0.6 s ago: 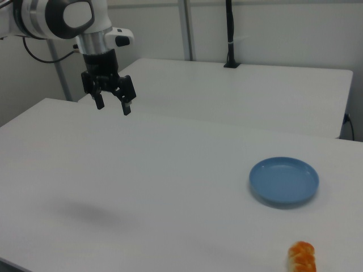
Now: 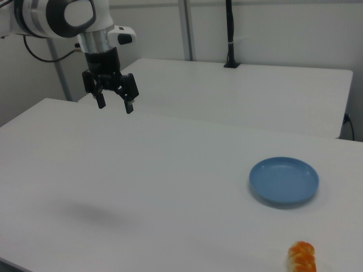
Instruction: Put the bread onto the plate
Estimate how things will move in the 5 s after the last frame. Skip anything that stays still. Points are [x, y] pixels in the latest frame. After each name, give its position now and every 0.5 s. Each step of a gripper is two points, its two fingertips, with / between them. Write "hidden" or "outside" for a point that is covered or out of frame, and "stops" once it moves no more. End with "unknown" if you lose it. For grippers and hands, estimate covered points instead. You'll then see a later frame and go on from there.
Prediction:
golden bread roll: [302, 262] [302, 262] [302, 262] [302, 262] [302, 262] [300, 250] [297, 228] [286, 198] [275, 168] [275, 169] [275, 172]
gripper: [129, 112]/[104, 108] [145, 117]/[115, 115] [206, 150]/[167, 148] [295, 232]/[249, 229] [326, 260]/[283, 255] outside [307, 234]/[291, 228] [288, 184]/[275, 178] [282, 175]/[270, 171] [289, 180]/[265, 173] [296, 169]/[269, 160]

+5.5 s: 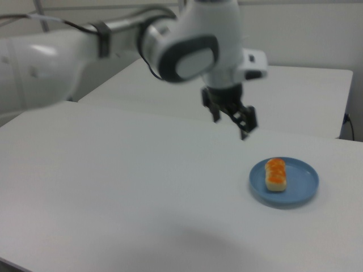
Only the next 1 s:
gripper: [245, 138]/[219, 122] [177, 112]/[151, 95] [134, 106]/[108, 99]

